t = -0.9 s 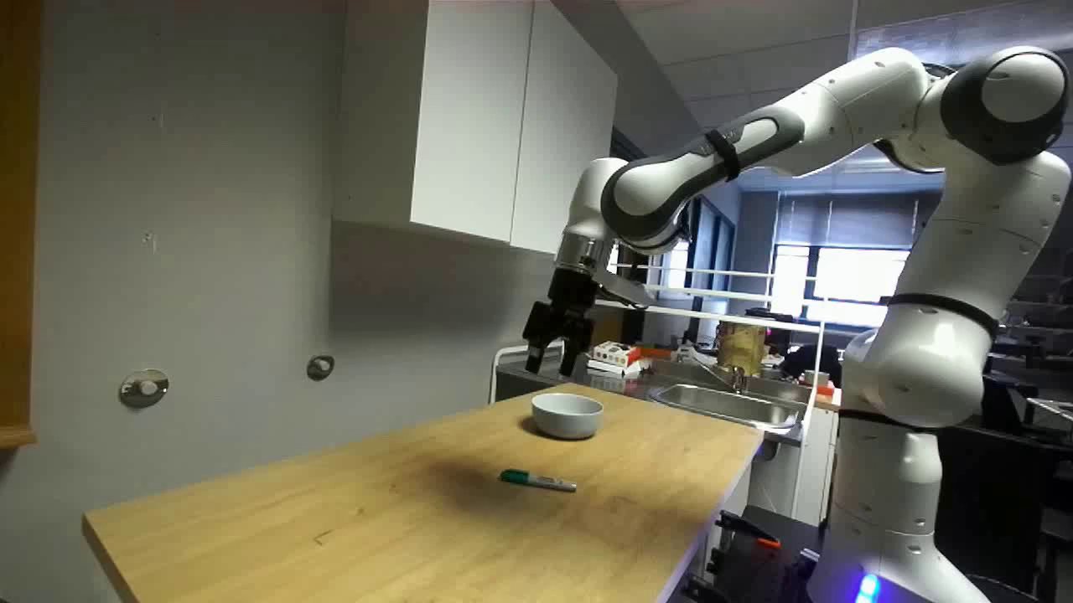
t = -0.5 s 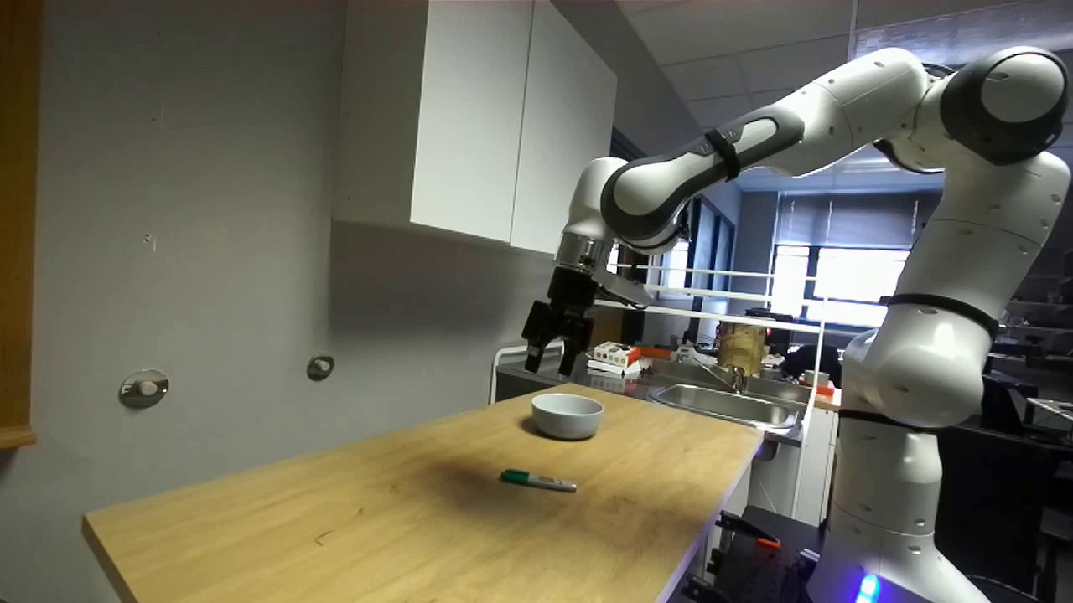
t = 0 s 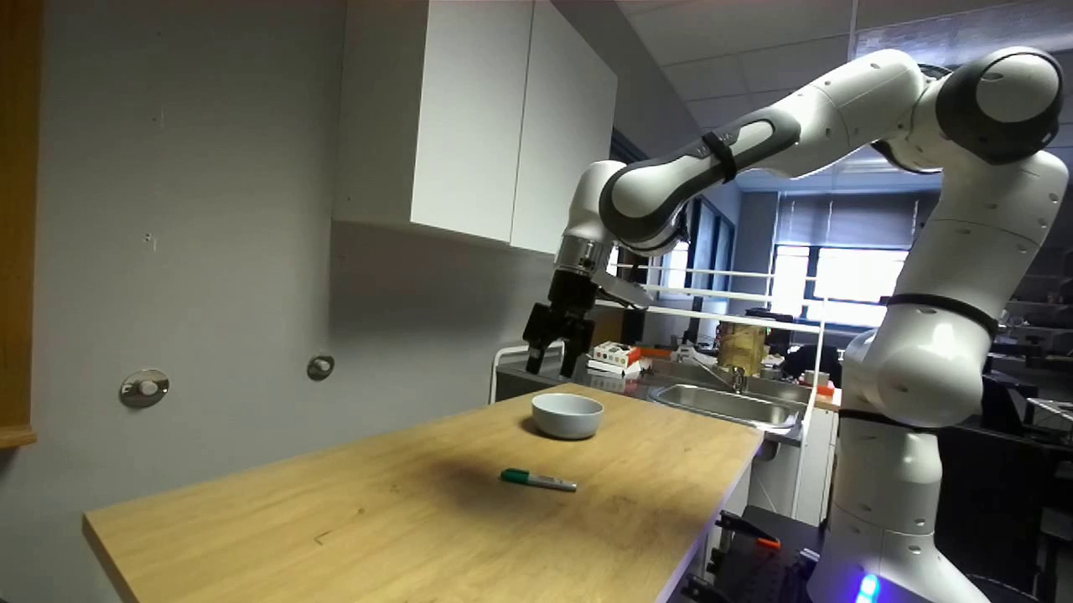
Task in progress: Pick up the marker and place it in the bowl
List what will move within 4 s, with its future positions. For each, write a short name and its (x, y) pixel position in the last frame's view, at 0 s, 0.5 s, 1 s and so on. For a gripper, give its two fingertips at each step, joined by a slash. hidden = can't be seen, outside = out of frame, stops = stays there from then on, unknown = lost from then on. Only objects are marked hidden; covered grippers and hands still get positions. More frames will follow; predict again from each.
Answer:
green-capped marker: (538, 481) (538, 481) (538, 481) (538, 481) (538, 476) (536, 447) (535, 379) (553, 350) (567, 370)
gripper: (564, 374)/(533, 372) (564, 397)/(535, 396) (574, 443)/(551, 448) (582, 478)/(565, 488) (572, 477)/(566, 480) (562, 463)/(557, 466) (548, 397)/(542, 397) (565, 365)/(558, 364) (578, 388)/(570, 387)

